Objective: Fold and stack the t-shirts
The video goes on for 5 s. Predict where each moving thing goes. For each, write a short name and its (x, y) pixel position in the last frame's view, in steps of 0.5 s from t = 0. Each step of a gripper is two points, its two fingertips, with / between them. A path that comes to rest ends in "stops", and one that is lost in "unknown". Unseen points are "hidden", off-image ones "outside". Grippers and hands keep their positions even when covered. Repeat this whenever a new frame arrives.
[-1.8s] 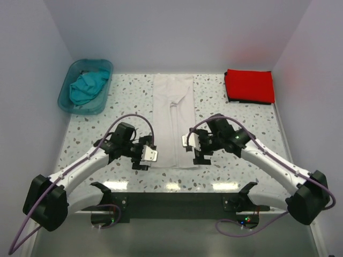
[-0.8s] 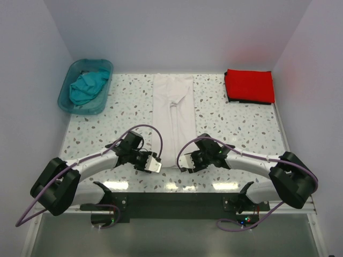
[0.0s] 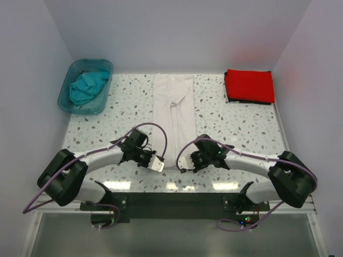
white t-shirt: (174, 122) (176, 126) (176, 116) (176, 112) (176, 110) (176, 110) (176, 110) (176, 110) (176, 110) (176, 101) (178, 127)
robot's left gripper: (157, 164)/(156, 165) (156, 164)/(156, 164) (158, 133)/(158, 133) (159, 116)/(159, 116) (159, 112)/(159, 113) (152, 99)/(153, 107) (155, 123)/(155, 131) (157, 130)/(156, 138) (155, 136)/(155, 136) (155, 115)/(155, 115) (154, 131)/(154, 131)
robot's right gripper: (192, 164)/(191, 163) (195, 168)/(195, 168) (194, 135)/(194, 135) (192, 118)/(192, 118) (192, 116)/(192, 114) (195, 105)/(196, 97) (192, 135)/(192, 129) (190, 140)/(190, 134) (190, 136)/(190, 136) (194, 113)/(194, 113) (200, 136)/(199, 136)

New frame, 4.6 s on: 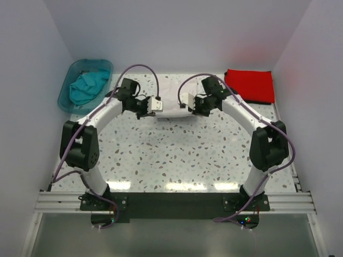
white t-shirt: (176, 100) (178, 135) (179, 148) (179, 141) (177, 138) (176, 133) (174, 129) (173, 127) (173, 122) stops
robot's left gripper: (155, 115)/(155, 115) (153, 132)/(153, 132) (157, 127)/(157, 127) (159, 118)/(159, 118) (159, 119)/(159, 119) (156, 117)/(156, 117) (140, 104)/(144, 108) (158, 119)/(161, 120) (156, 107)/(159, 107) (156, 114)/(159, 115) (159, 138)/(161, 136)
robot's right gripper: (195, 114)/(195, 114) (201, 135)/(201, 135) (203, 134)/(203, 134) (200, 128)/(200, 128) (198, 125)/(198, 125) (195, 116)/(195, 116) (193, 108)/(200, 99) (186, 114)/(189, 112) (181, 108)/(187, 107) (180, 107)/(185, 106) (181, 133)/(184, 134)

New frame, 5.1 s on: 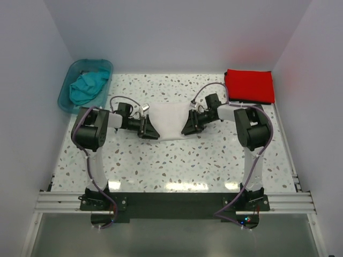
white t-shirt: (171, 122) (171, 122) (171, 122) (171, 121) (170, 119) (171, 119) (172, 119) (173, 118) (173, 118) (176, 118) (189, 108)
robot's left gripper: (158, 138)/(160, 136) (157, 116)/(161, 120) (185, 132)/(185, 140) (189, 136)/(188, 137) (189, 131)/(189, 131) (189, 129)/(189, 129) (187, 123)/(187, 123) (189, 121)/(189, 121) (189, 123)/(189, 123) (187, 119)/(188, 126) (168, 110)/(172, 119)
robot's right gripper: (182, 133)/(185, 134) (203, 122)/(207, 122) (205, 124)/(213, 127) (202, 129)/(210, 134) (191, 120)/(199, 130) (183, 114)/(187, 123) (188, 112)/(194, 123) (183, 113)/(187, 126) (181, 108)/(184, 118) (184, 113)/(184, 114) (197, 100)/(198, 100)

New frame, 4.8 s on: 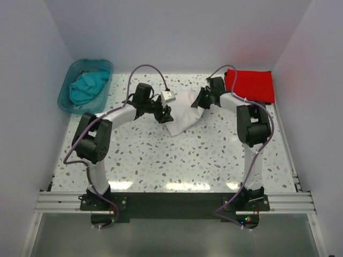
white t-shirt: (183, 112) (200, 101) (218, 89) (221, 81) (224, 74) (226, 71) (231, 69) (238, 74) (243, 76) (249, 81) (253, 85)
robot's left gripper: (171, 112)/(174, 120) (166, 110)/(172, 122) (165, 111)/(171, 124) (165, 113)/(171, 125) (165, 113)/(171, 126) (165, 113)/(171, 126) (165, 114)/(171, 126) (166, 112)/(172, 125) (167, 110)/(173, 123) (166, 111)/(172, 123) (164, 109)/(171, 120)
robot's right gripper: (192, 107)/(193, 107) (210, 92)/(211, 92) (225, 78)/(226, 78) (227, 69)/(228, 69) (228, 64)/(229, 64) (230, 60)/(231, 60) (236, 57)/(237, 57) (248, 62)/(249, 63) (258, 65)/(259, 65) (260, 70)/(261, 70) (257, 71)/(273, 71)

